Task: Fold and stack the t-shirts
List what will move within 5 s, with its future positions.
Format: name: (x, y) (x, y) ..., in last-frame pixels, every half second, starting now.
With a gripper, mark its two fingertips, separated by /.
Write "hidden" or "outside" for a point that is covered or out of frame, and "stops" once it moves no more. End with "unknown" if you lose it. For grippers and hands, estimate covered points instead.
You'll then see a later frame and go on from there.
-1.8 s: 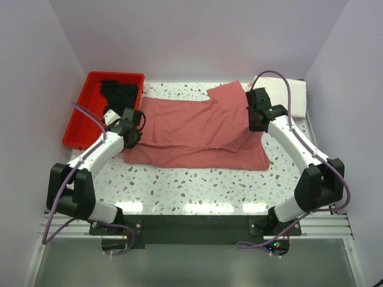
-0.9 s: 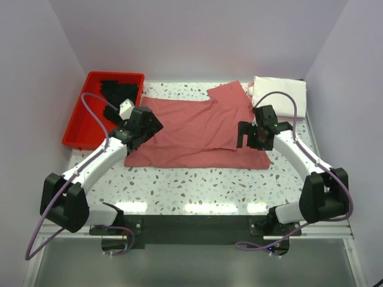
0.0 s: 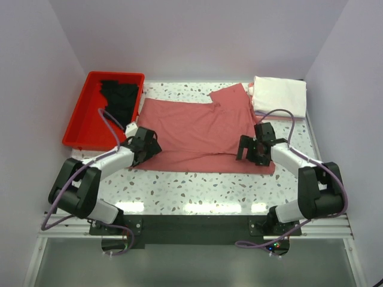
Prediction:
salmon pink t-shirt: (203, 135) (203, 146) (202, 148) (202, 148) (202, 148) (202, 148) (202, 148) (202, 148) (202, 148) (202, 149) (203, 153)
robot's left gripper: (139, 160)/(156, 150) (137, 177)/(153, 165) (133, 161)/(149, 148) (129, 159)/(146, 147) (127, 159)/(145, 147) (124, 160)/(142, 148) (123, 160)/(141, 148) (123, 161)/(140, 148) (123, 161)/(141, 149) (145, 156)/(163, 147) (153, 164)/(170, 157)
robot's right gripper: (237, 159)/(256, 164) (246, 171)/(265, 179) (240, 159)/(259, 164) (231, 164)/(243, 167) (234, 163)/(240, 165) (236, 162)/(236, 162) (229, 151)/(229, 151) (219, 143)/(219, 143) (198, 135)/(216, 137) (213, 143)/(232, 144) (225, 167)/(245, 168)

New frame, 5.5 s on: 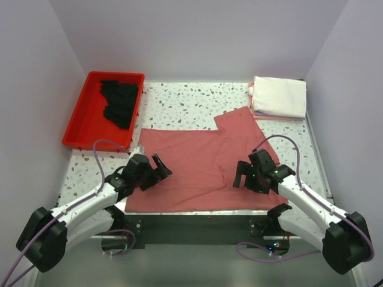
robot's left gripper: (155, 182)/(171, 173) (144, 140)/(162, 129) (141, 130)/(155, 122) (143, 134)/(153, 128) (142, 134)/(147, 131) (144, 132)/(144, 132) (145, 134)/(145, 134) (146, 134)/(146, 134) (146, 133)/(146, 133) (145, 133)/(145, 133) (144, 137)/(144, 137)
robot's right gripper: (233, 185)/(253, 190) (226, 154)/(246, 156) (225, 155)/(245, 156) (226, 158)/(246, 159) (225, 159)/(245, 160) (226, 152)/(246, 154) (230, 107)/(250, 110) (232, 101)/(249, 103) (238, 107)/(252, 108) (244, 112)/(245, 112) (254, 117)/(254, 117)

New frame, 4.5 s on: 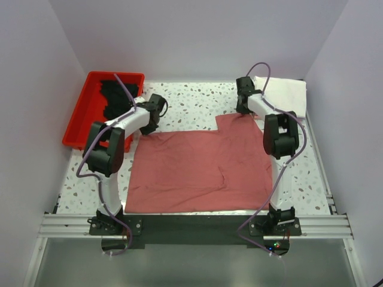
salmon pink t-shirt: (206, 169) (206, 170) (206, 178) (206, 181) (205, 183) (205, 184) (205, 184) (205, 184) (204, 185) stops
robot's left gripper: (145, 133)/(145, 133) (144, 138)/(144, 138) (138, 149)/(138, 149) (138, 156)/(138, 156) (137, 160)/(137, 160) (134, 170)/(137, 168) (124, 170)/(142, 159) (145, 169)/(164, 162) stops
robot's right gripper: (244, 112)/(245, 112) (255, 118)/(255, 118) (263, 136)/(263, 136) (270, 150)/(271, 150) (271, 165)/(272, 165) (263, 178)/(272, 180) (245, 173)/(266, 177) (227, 173)/(245, 176) (222, 186)/(240, 188) (215, 204)/(229, 202) (215, 197)/(232, 192)

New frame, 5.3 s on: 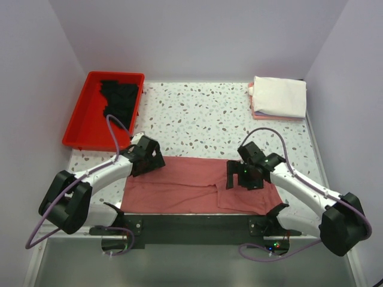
salmon pink t-shirt: (202, 186) (200, 181) (188, 167) (176, 153) (195, 149) (201, 145) stops
robot's left gripper: (142, 171)/(161, 164) (141, 172)/(160, 166) (137, 178)/(156, 171) (147, 173)/(166, 166) (185, 182)/(203, 179) (197, 183)/(216, 185) (169, 174)/(189, 173) (155, 193)/(169, 191) (168, 195)/(169, 195) (171, 196)/(171, 196) (172, 197)/(172, 197)
robot's right gripper: (227, 188)/(247, 189) (228, 170)/(248, 173) (202, 133)/(220, 135) (185, 108)/(201, 109) (188, 100)/(203, 102) (191, 97)/(206, 98) (198, 85)/(216, 82) (213, 138)/(231, 139) (217, 144)/(235, 146) (215, 191)/(232, 186) (220, 206)/(231, 202)

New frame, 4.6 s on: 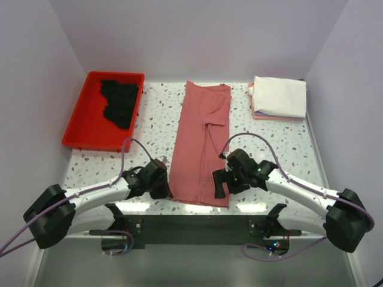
salmon pink t-shirt: (202, 146) (202, 146) (201, 148) (200, 151) (201, 142) (202, 135) stops
robot's left gripper: (172, 196)/(172, 196) (172, 197)/(172, 197) (170, 203)/(170, 203) (168, 198)/(168, 198) (176, 164)/(176, 164) (177, 141)/(177, 141) (179, 133)/(179, 133) (177, 136)/(181, 136) (166, 131)/(185, 129) (159, 152)/(178, 149) (166, 166)/(179, 164)
robot's right gripper: (215, 197)/(231, 191) (221, 207)/(230, 203) (223, 214)/(223, 214) (216, 209)/(217, 209) (223, 173)/(224, 173) (225, 152)/(225, 152) (226, 146)/(227, 146) (224, 141)/(226, 142) (213, 137)/(231, 137) (222, 146)/(240, 146) (230, 151)/(249, 153)

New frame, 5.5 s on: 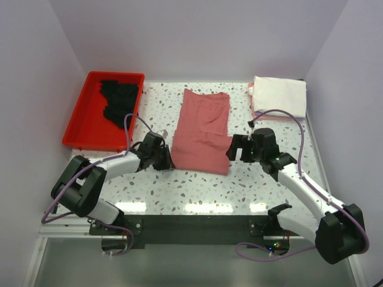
salmon pink t-shirt: (202, 133) (202, 133) (202, 133) (201, 136) (198, 146) (195, 159) (193, 160) (192, 159) (193, 156) (196, 153) (201, 152)
robot's left gripper: (173, 167)/(174, 167) (174, 166)/(174, 166) (173, 166)/(173, 166) (171, 166)/(172, 166) (160, 164)/(161, 164) (149, 153)/(150, 153) (145, 151)/(145, 151) (153, 140)/(153, 140) (166, 129)/(167, 129) (175, 121)/(176, 120) (178, 121)/(196, 118)
robot's right gripper: (226, 153)/(245, 154) (214, 179)/(231, 173) (217, 177)/(229, 174) (219, 176)/(220, 176) (213, 190)/(213, 189) (208, 194)/(208, 194) (203, 188)/(204, 188) (211, 171)/(212, 171) (218, 162)/(219, 162) (224, 155)/(225, 155) (227, 153)/(245, 157)

